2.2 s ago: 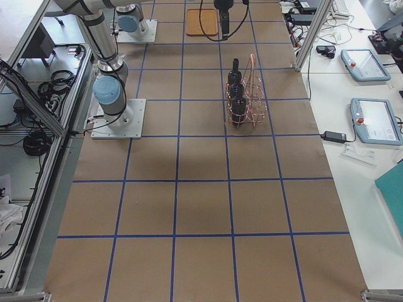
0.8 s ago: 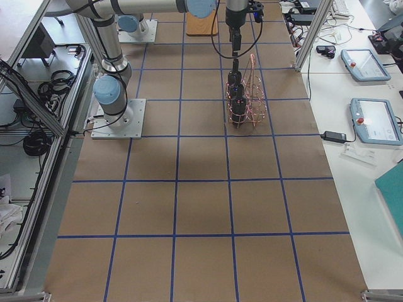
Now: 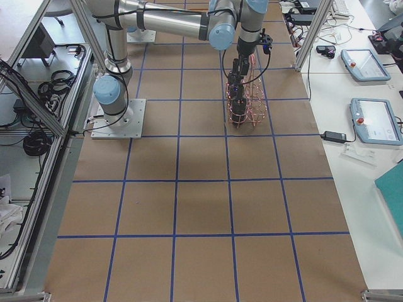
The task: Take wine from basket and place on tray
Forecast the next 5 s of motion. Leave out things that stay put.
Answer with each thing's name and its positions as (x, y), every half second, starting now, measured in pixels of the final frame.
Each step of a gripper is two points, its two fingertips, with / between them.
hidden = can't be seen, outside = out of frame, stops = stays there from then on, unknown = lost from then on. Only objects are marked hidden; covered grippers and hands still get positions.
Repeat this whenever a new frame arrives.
dark wine bottle: (237, 94) (237, 94) (237, 94) (233, 84) (228, 71) (216, 61) (210, 53) (209, 49) (207, 47) (205, 45) (204, 45)
robot's right gripper: (240, 66)/(241, 79) (238, 70)/(239, 83) (238, 76)/(239, 83) (241, 71)/(242, 76) (238, 47)/(238, 52) (217, 40)/(217, 45) (211, 32)/(210, 36) (206, 27)/(204, 30) (199, 26)/(197, 30) (204, 26)/(202, 30) (205, 27)/(203, 31)

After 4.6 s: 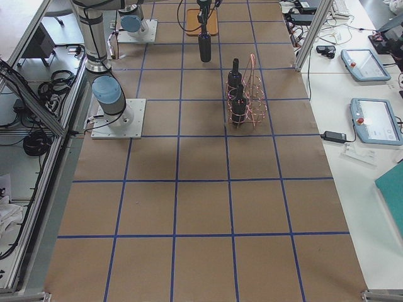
robot's left gripper: outside outside outside outside outside outside/(201, 6) (203, 16)/(201, 24) (202, 26)/(200, 33) (202, 29)/(201, 35) (203, 31)/(201, 37) (204, 32)/(203, 38)
robot's right gripper: (205, 26)/(203, 30) (204, 28)/(203, 31) (205, 26)/(202, 32) (208, 21)/(204, 29) (215, 22)/(214, 32) (216, 30)/(216, 41) stops

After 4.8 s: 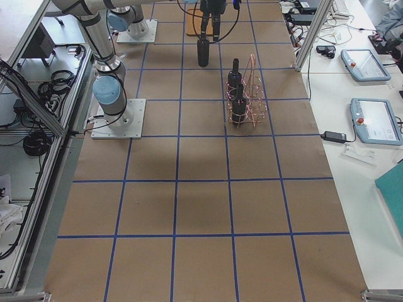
dark wine bottle: (203, 49) (202, 49) (202, 48) (203, 44) (204, 34) (205, 21) (205, 9) (204, 9) (202, 9) stops
robot's left gripper: (204, 31)/(202, 37) (203, 34)/(202, 37) (202, 34)/(201, 37) (204, 28)/(203, 30) (209, 15)/(207, 18) outside outside outside outside outside outside

